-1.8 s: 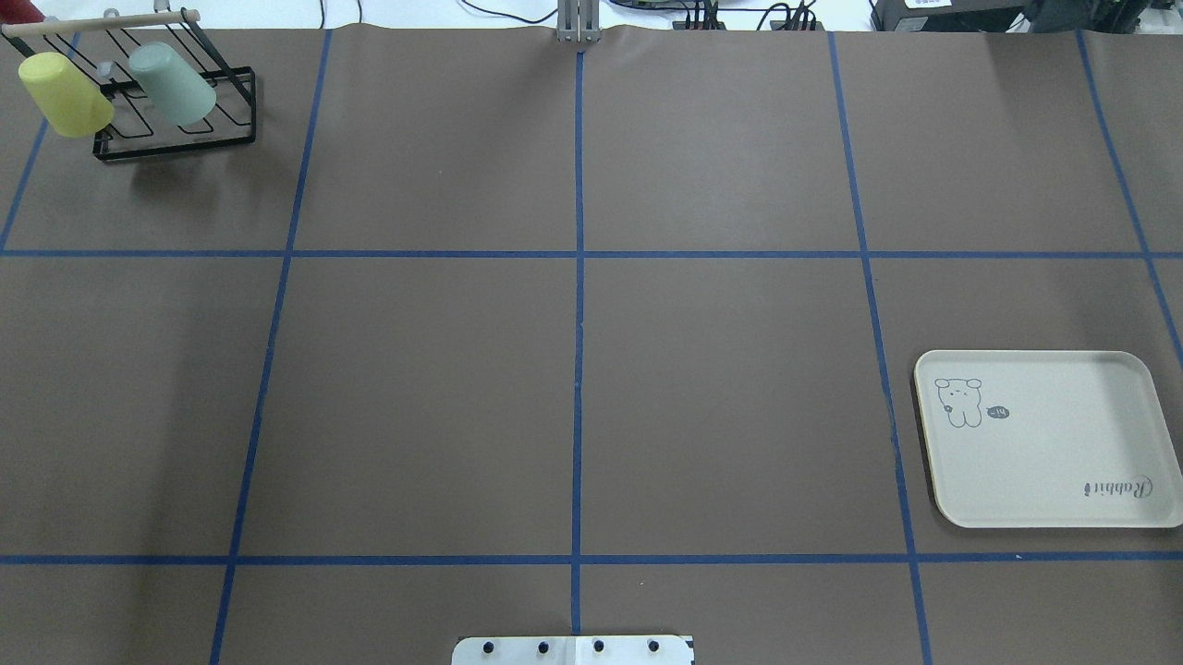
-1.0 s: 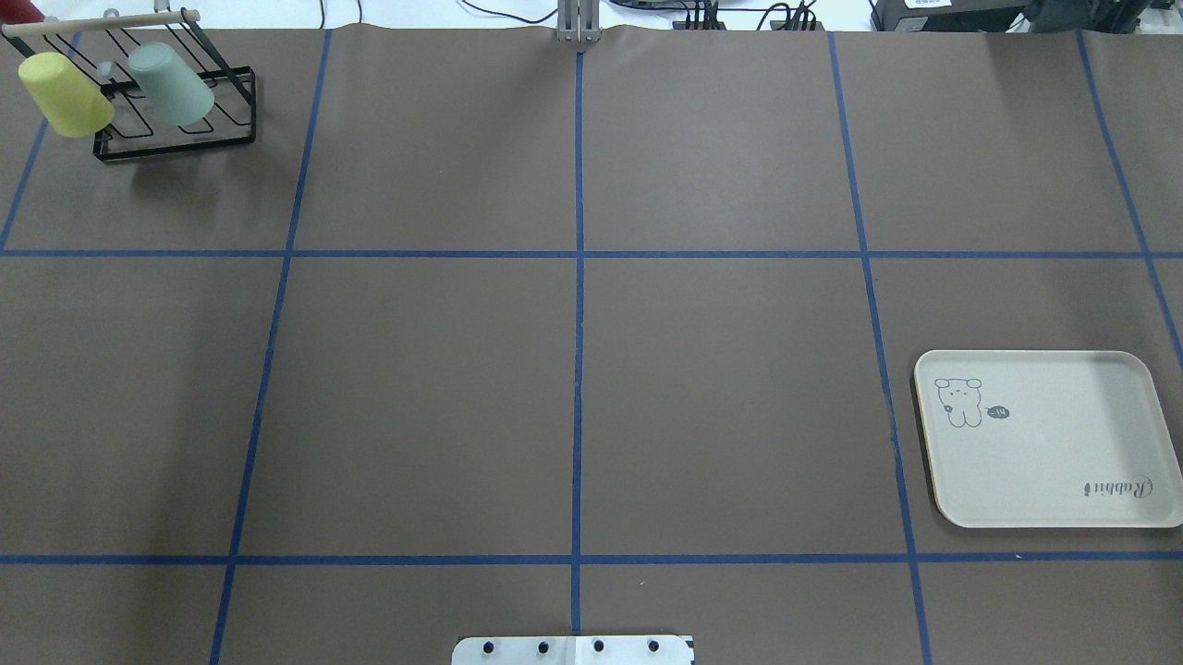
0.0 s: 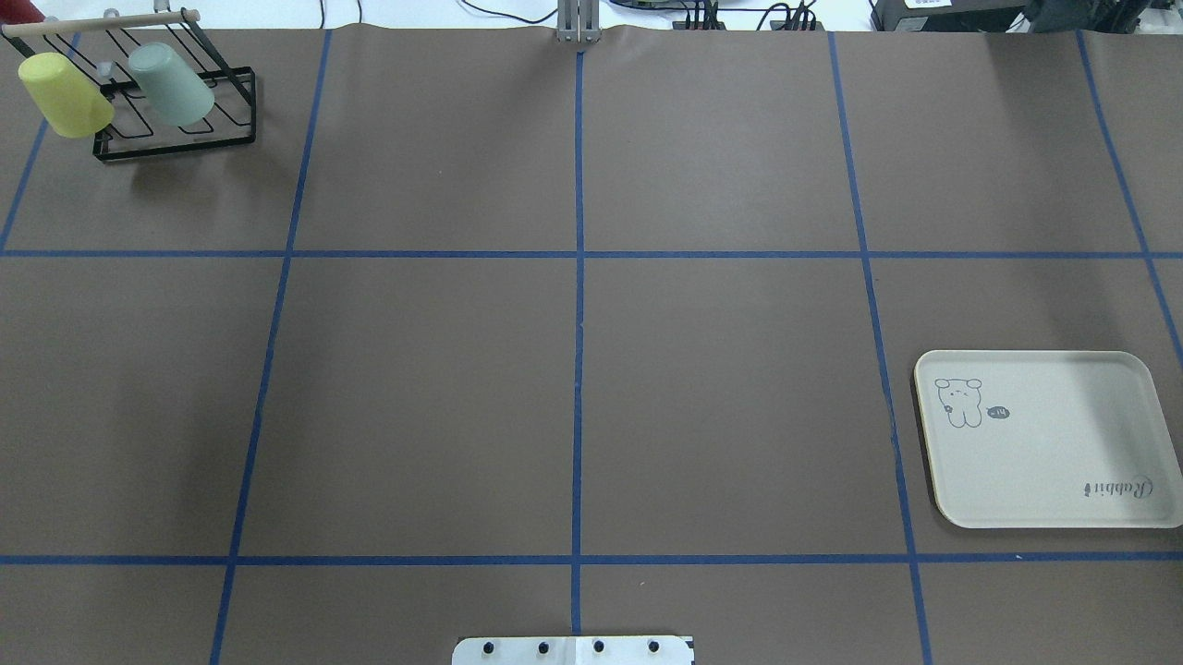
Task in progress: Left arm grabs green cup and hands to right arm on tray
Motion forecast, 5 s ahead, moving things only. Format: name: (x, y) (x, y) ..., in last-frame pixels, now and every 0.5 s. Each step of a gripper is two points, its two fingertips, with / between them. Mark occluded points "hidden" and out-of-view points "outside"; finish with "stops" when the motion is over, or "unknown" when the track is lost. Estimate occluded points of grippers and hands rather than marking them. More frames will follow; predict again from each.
robot's left gripper: outside outside outside/(55, 38) (76, 37)/(149, 42) (102, 39)/(173, 45) (110, 47)/(180, 54) (116, 51)/(185, 58) (120, 53)/(189, 61) (120, 58)/(189, 66) stops
robot's right gripper: outside outside outside (1181, 207)/outside stops

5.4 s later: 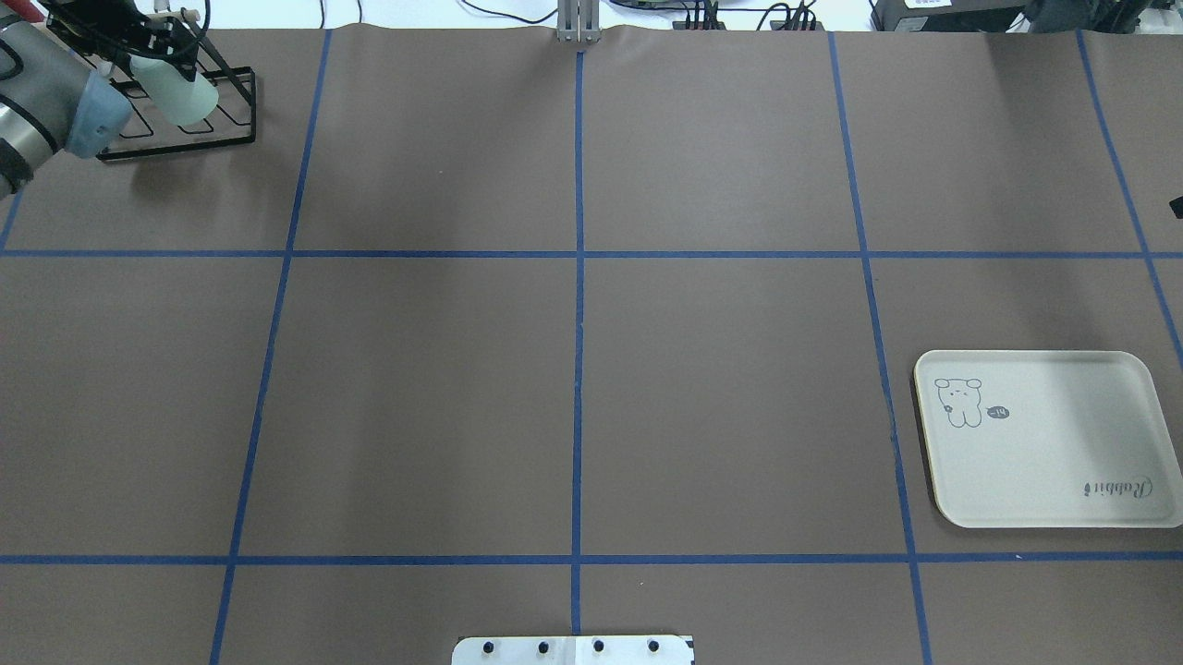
pale green cup: (176, 85) (176, 85) (176, 85) (175, 84) (173, 81) (163, 68) (152, 54) (125, 32) (123, 23) (136, 22) (224, 46)
robot's left gripper: (127, 63)/(184, 70) (128, 64)/(184, 70) (128, 64)/(182, 70) (130, 64)/(180, 69) (130, 60)/(179, 65) (127, 46)/(176, 52) (108, 31)/(156, 33) (62, 4)/(112, 4) outside (88, 6)/outside (184, 42)/(228, 15)
robot's right gripper: (1172, 209)/outside (1172, 209)/outside (1172, 209)/outside (1172, 209)/outside (1172, 209)/outside (1172, 209)/outside (1172, 209)/outside (1172, 209)/outside (1168, 204)/outside (1125, 169)/outside (1085, 123)/(1147, 125)

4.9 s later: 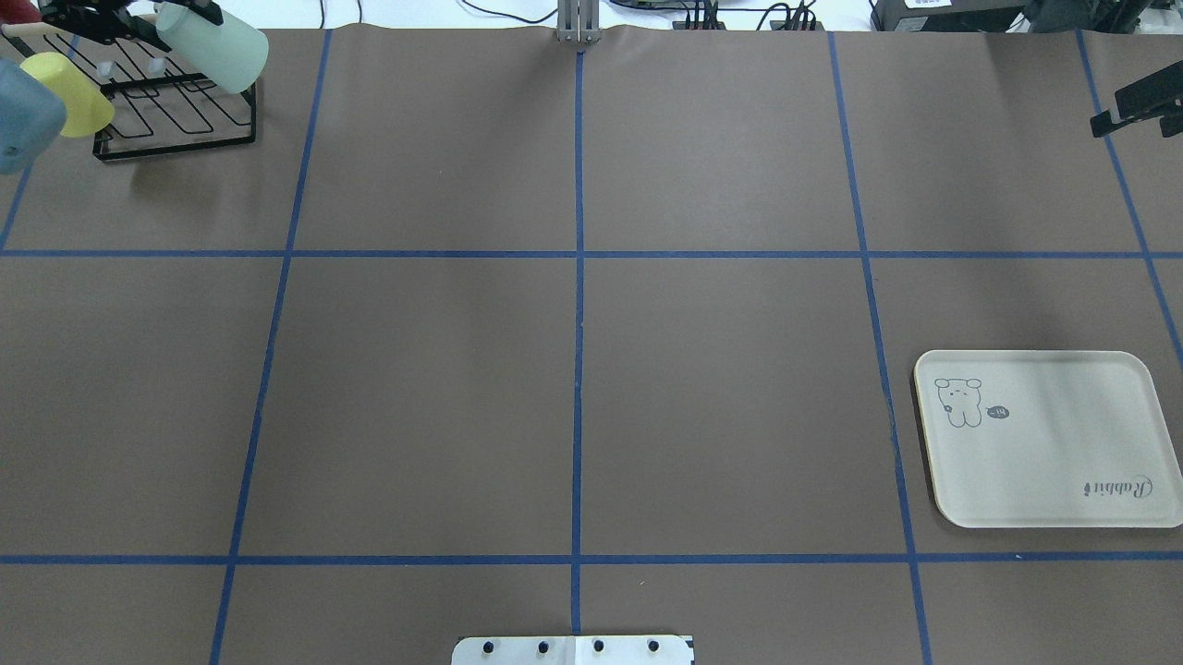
pale green cup: (214, 44) (294, 61) (370, 87) (429, 123) (479, 178) (518, 193) (557, 207) (577, 221) (578, 234) (580, 247) (581, 262)
robot's left gripper: (175, 39)/(220, 14) (272, 72)/(307, 31) (342, 101)/(365, 46) (397, 148)/(416, 83) (444, 204)/(463, 136) (487, 230)/(502, 157) (526, 236)/(545, 160) (535, 249)/(566, 178) (538, 257)/(570, 188) (541, 269)/(574, 202) (533, 284)/(570, 220)
robot's right gripper: (1092, 128)/(1155, 128) (1019, 108)/(1074, 125) (965, 91)/(1009, 123) (933, 80)/(962, 126) (864, 89)/(877, 143) (763, 163)/(756, 218) (734, 249)/(701, 298) (759, 284)/(707, 328) (747, 271)/(694, 318) (695, 242)/(649, 296) (687, 232)/(642, 288)

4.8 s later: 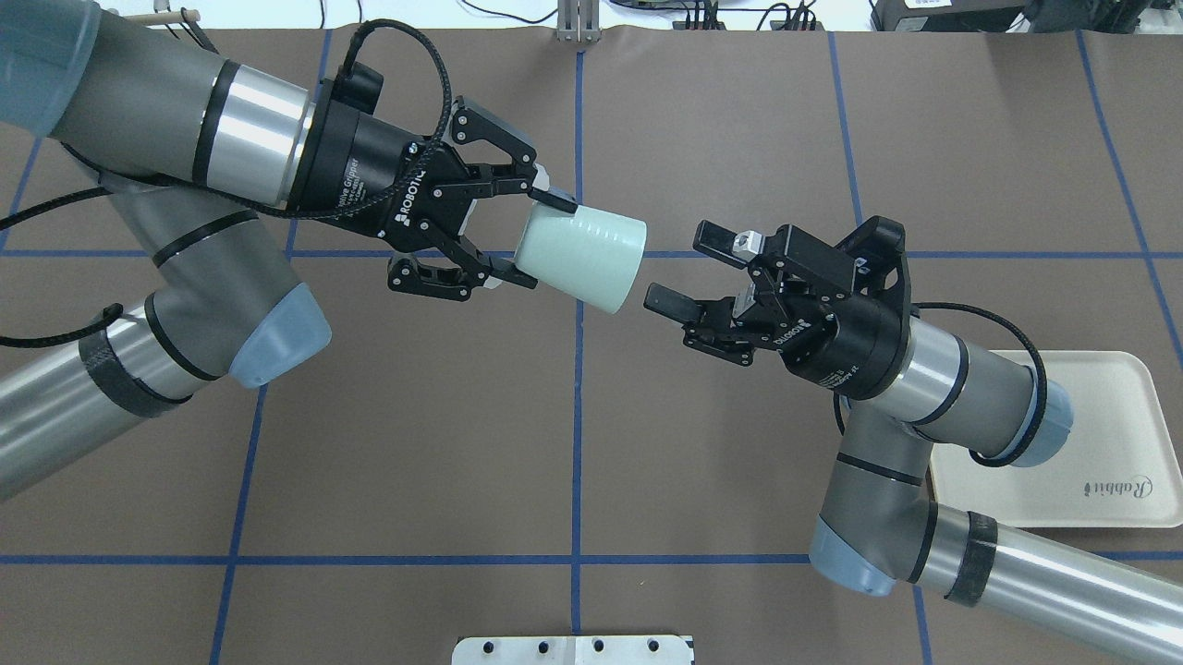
pale green cup: (580, 255) (582, 271) (585, 280) (588, 285) (589, 289) (587, 291) (585, 292) (584, 293) (586, 289) (589, 283) (614, 255)
robot's left gripper: (534, 278)/(570, 214) (535, 291)/(573, 227) (540, 300)/(578, 237) (543, 304)/(581, 242) (543, 306)/(582, 244) (541, 309)/(580, 245) (539, 309)/(578, 246) (538, 310)/(577, 247) (533, 313)/(579, 240) (524, 318)/(579, 228) (515, 314)/(570, 227)
robot's right gripper: (692, 236)/(646, 291) (680, 225)/(637, 282) (658, 206)/(618, 266) (633, 194)/(597, 256) (615, 206)/(589, 255) (615, 214)/(591, 257) (608, 222)/(590, 257) (600, 233)/(589, 254) (597, 245)/(594, 251) (598, 248)/(596, 251) (620, 240)/(619, 243)

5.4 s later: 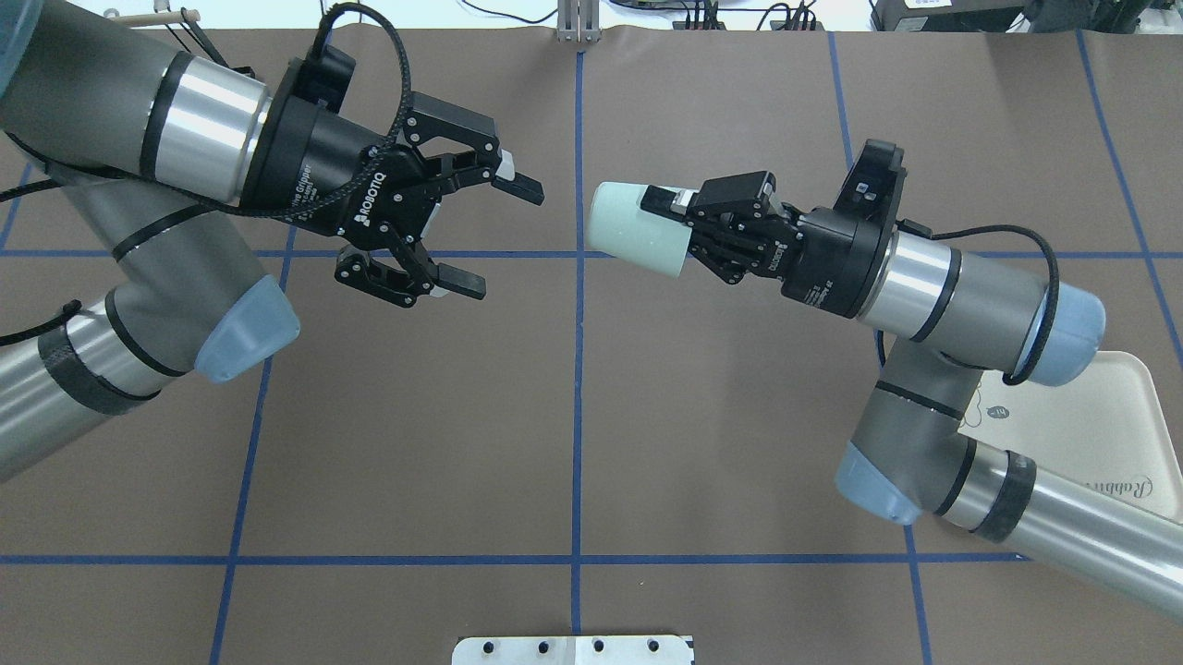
pale green cup: (640, 227) (684, 188) (804, 145) (926, 115) (1007, 153) (1038, 218) (1065, 287) (1045, 353) (1033, 369) (1029, 378) (1028, 381)
robot's left gripper: (486, 285)/(539, 201) (402, 214)/(448, 146) (275, 111)/(322, 69) (48, 44)/(107, 51) outside outside outside stops
robot's right gripper: (638, 205)/(637, 208) (710, 139)/(711, 142) (797, 110)/(798, 112) (896, 92)/(898, 93) (999, 160)/(1001, 160) (1036, 244)/(1039, 243) (1023, 322)/(1027, 321) (1007, 358)/(1011, 357) (1003, 375)/(1006, 374) (997, 383)/(1017, 378) (977, 375)/(1047, 355)

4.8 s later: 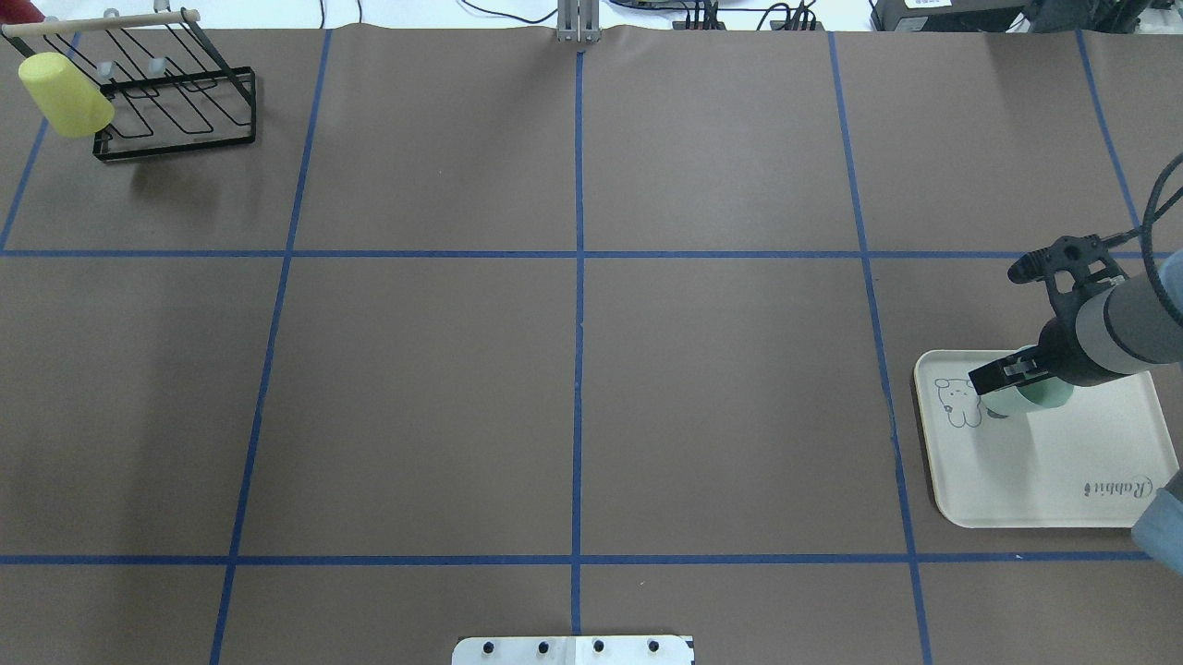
robot's right gripper: (982, 386)/(1034, 370) (998, 347)/(1070, 329) (1095, 273)/(1164, 252) outside outside outside outside outside outside outside outside

